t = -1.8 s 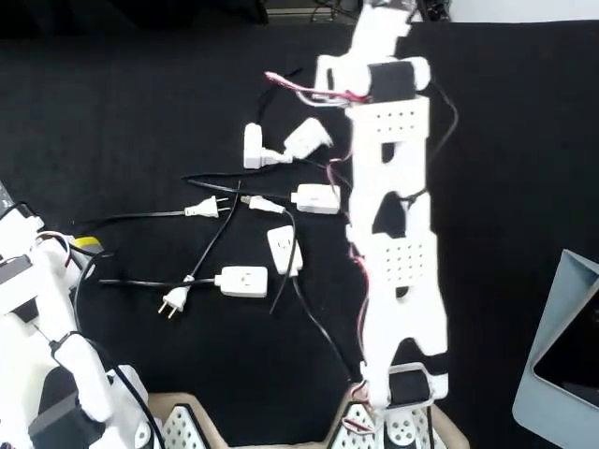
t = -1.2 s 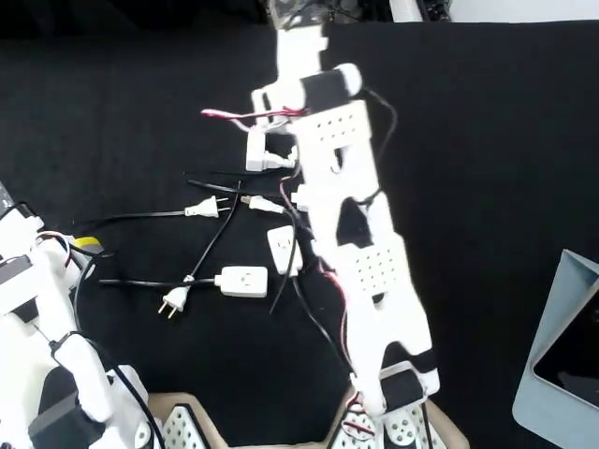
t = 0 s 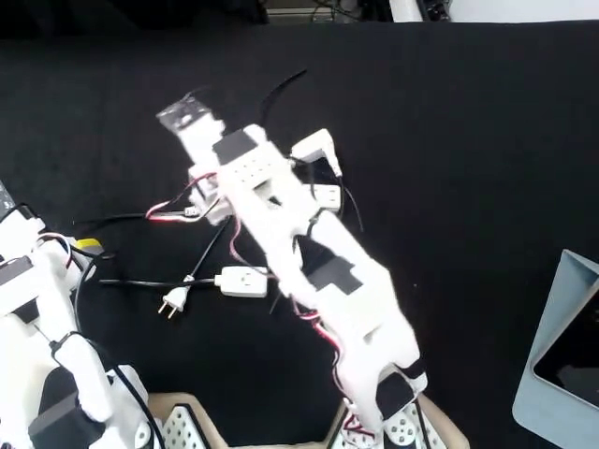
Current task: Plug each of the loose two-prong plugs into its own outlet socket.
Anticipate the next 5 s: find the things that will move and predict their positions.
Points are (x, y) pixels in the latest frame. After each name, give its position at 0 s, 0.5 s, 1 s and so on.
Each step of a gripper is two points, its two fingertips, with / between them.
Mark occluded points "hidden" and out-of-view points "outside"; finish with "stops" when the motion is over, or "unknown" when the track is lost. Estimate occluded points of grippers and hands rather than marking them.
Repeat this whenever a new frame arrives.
right gripper: (217, 221)/(234, 206) (204, 225)/(218, 208) (199, 226)/(213, 208) (196, 226)/(209, 209) (198, 226)/(209, 212) (202, 230)/(212, 218) (209, 238)/(219, 226) (217, 246)/(227, 234) (210, 260)/(222, 245) (216, 258)/(226, 244) (212, 238)/(224, 224)

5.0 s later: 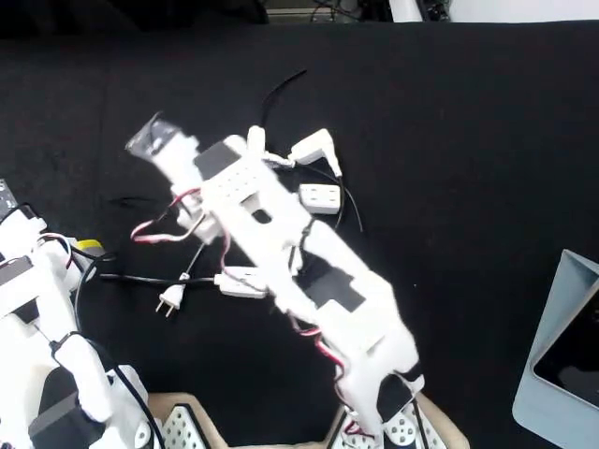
right gripper: (212, 238)/(224, 224) (230, 252)/(242, 238) (238, 257)/(251, 243) (243, 256)/(259, 239) (250, 254)/(267, 236) (253, 255)/(270, 237) (254, 256)/(269, 240) (255, 254)/(268, 241) (256, 253)/(268, 242) (256, 252)/(268, 242) (255, 247)/(267, 238)

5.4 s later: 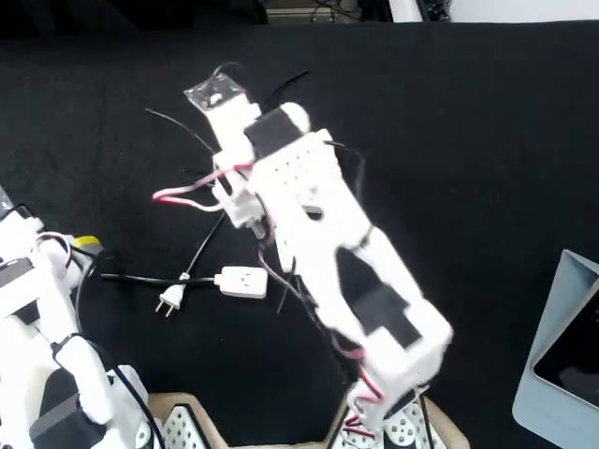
white two-prong plug with black cord: (256, 223) (241, 215) (233, 233) (238, 235) (242, 238) (305, 203) (343, 187) (348, 185) stops
white outlet socket with black cord: (241, 282) (241, 282) (241, 282) (241, 282) (241, 282) (241, 282) (241, 282) (241, 282) (256, 267) (235, 265) (213, 264)
left gripper: (102, 247)/(93, 268) (124, 199)/(112, 224) (178, 180)/(159, 213) (198, 197)/(168, 251) (218, 214)/(178, 288) (231, 268)/(195, 291) (252, 304)/(233, 276) (255, 314)/(242, 270) (254, 288)/(239, 262) (234, 282)/(218, 258) (215, 276)/(197, 254)
right gripper: (252, 229)/(264, 222) (236, 222)/(248, 215) (228, 239)/(241, 233) (232, 242)/(245, 235) (236, 245)/(248, 236) (299, 209)/(311, 201) (336, 192)/(349, 185) (342, 190)/(355, 183) stops

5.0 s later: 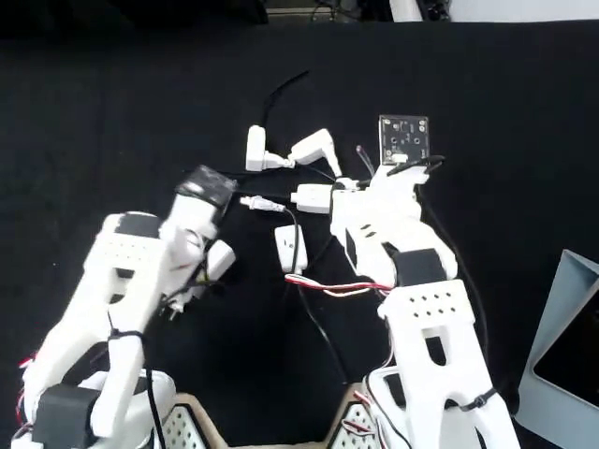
white two-prong plug with black cord: (348, 185) (348, 185) (345, 186) (330, 189) hidden hidden hidden hidden hidden hidden hidden
white outlet socket with black cord: (213, 264) (207, 259) (184, 242) (186, 246) (186, 244) (186, 244) (186, 245) (186, 246) (187, 242) (188, 232) (189, 223)
left gripper: (215, 276)/(197, 254) (215, 269)/(194, 248) (199, 245)/(172, 240) (188, 234)/(154, 233) (135, 235)/(110, 238) (131, 244)/(110, 250) stops
right gripper: (342, 190)/(355, 183) (342, 190)/(355, 183) (338, 191)/(351, 184) (306, 197)/(319, 190) (227, 211)/(238, 202) (187, 220)/(198, 210) (187, 226)/(198, 216) (187, 232)/(198, 222) (188, 232)/(199, 222) (189, 223)/(201, 212) (191, 213)/(202, 203)

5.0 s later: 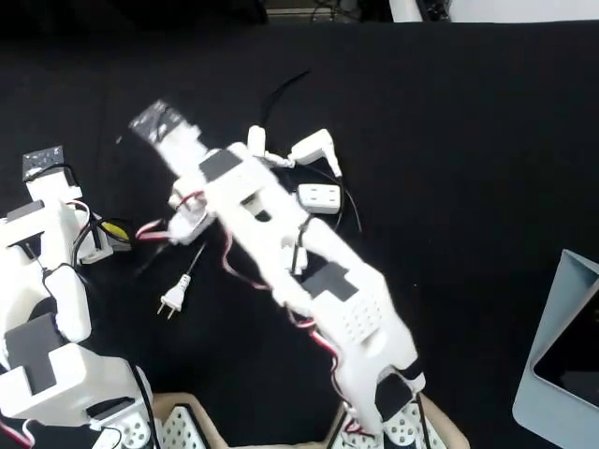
white outlet socket with black cord: (189, 223) (216, 142) (209, 112) stops
white two-prong plug with black cord: (175, 296) (175, 296) (175, 296) (175, 296) (175, 296) (175, 296) (185, 297) (209, 299) (237, 301) (260, 304) (264, 302)
right gripper: (191, 213)/(202, 203) (218, 133)/(231, 126) (233, 134)/(256, 127) (211, 210)/(233, 202) (196, 244)/(218, 239) (177, 270)/(200, 272) (183, 276)/(198, 277) (205, 283)/(218, 282) (229, 292)/(242, 287) (250, 300)/(262, 292) (252, 298)/(265, 291)

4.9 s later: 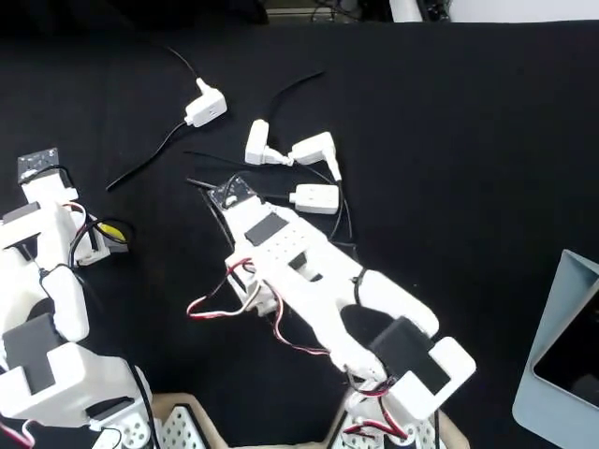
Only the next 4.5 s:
right gripper: (253, 297)/(265, 289) (251, 304)/(263, 297) (254, 310)/(267, 300) (255, 302)/(269, 293) (256, 299)/(271, 289) (256, 309)/(273, 294) stops

